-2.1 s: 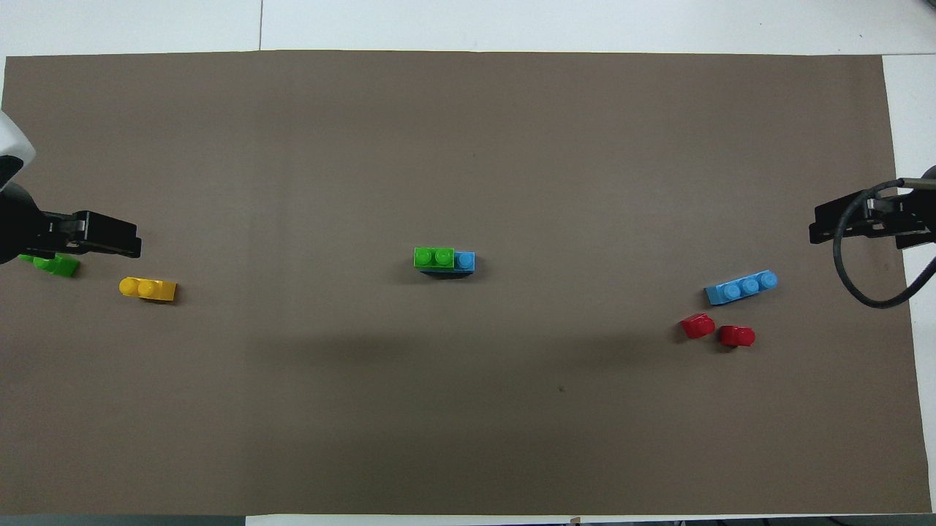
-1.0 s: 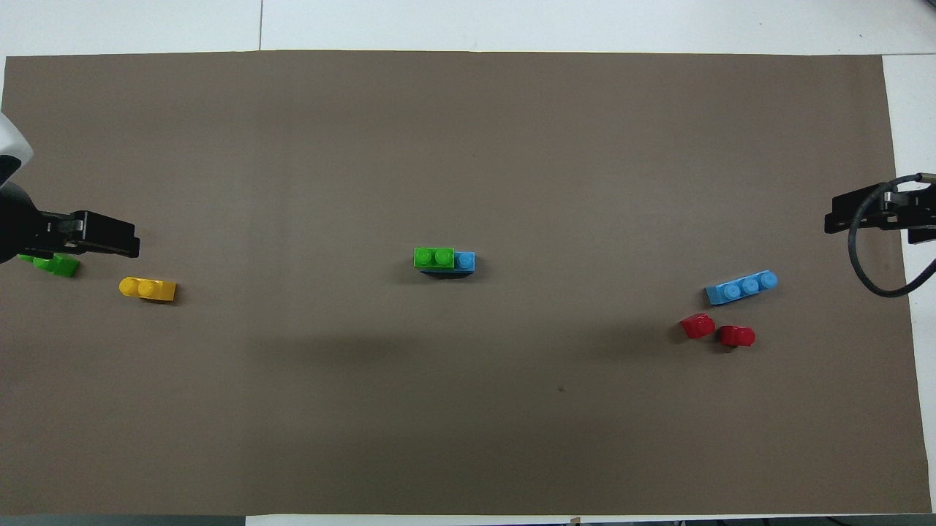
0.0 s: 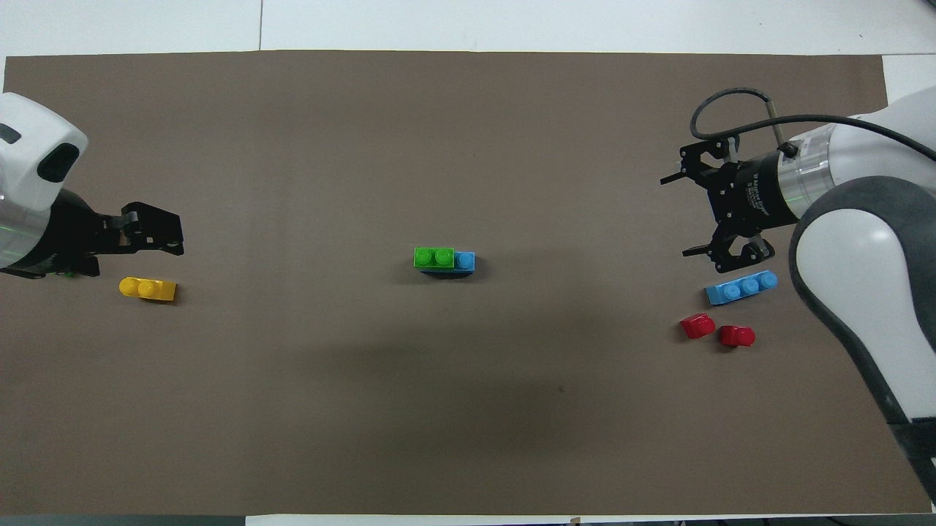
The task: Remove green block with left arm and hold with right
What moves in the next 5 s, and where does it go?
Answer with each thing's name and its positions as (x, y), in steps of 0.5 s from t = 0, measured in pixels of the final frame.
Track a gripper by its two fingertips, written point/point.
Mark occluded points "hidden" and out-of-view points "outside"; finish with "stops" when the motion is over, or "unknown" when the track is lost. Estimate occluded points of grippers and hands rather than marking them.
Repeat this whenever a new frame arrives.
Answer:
robot's left gripper: (174, 245)/(94, 264) (255, 244)/(195, 293) (342, 240)/(321, 306) (383, 232)/(380, 293) (401, 230)/(406, 288) (417, 228)/(424, 281) (417, 228)/(424, 281) (417, 228)/(425, 280) (417, 229)/(424, 281) (417, 233)/(424, 280) (426, 244)/(428, 264)
robot's right gripper: (688, 247)/(667, 183) (607, 264)/(595, 204) (544, 265)/(539, 210) (510, 268)/(509, 214) (480, 272)/(481, 220) (472, 278)/(474, 227) (471, 283)/(473, 232) (471, 285)/(474, 236) (464, 278)/(465, 248) (464, 272)/(465, 254) (467, 266)/(468, 248)

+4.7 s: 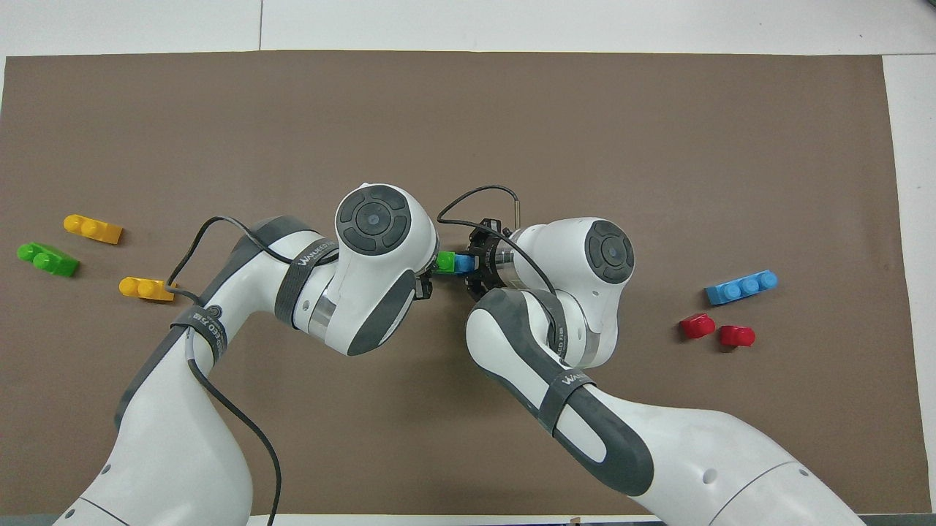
green block: (434, 262) (435, 255) (421, 245) (309, 216) (232, 215) (202, 223) (189, 226) stops
blue block: (446, 264) (447, 259) (452, 251) (507, 225) (603, 206) (661, 221) (686, 236) stops
robot's left gripper: (420, 241)/(424, 272) (426, 244)/(427, 264) (382, 217)/(385, 239) (292, 201)/(292, 223) (202, 204)/(197, 225) (181, 213)/(172, 232) (184, 208)/(176, 226) (184, 204)/(176, 221) (191, 199)/(170, 225) (178, 182)/(132, 215) (147, 203)/(84, 224)
robot's right gripper: (464, 272)/(465, 254) (467, 266)/(468, 247) (464, 266)/(466, 247) (527, 231)/(527, 211) (653, 213)/(651, 193) (688, 232)/(686, 213) (704, 244)/(702, 226) (698, 247)/(697, 228) (717, 247)/(713, 195) (780, 232)/(755, 174) (837, 248)/(779, 204)

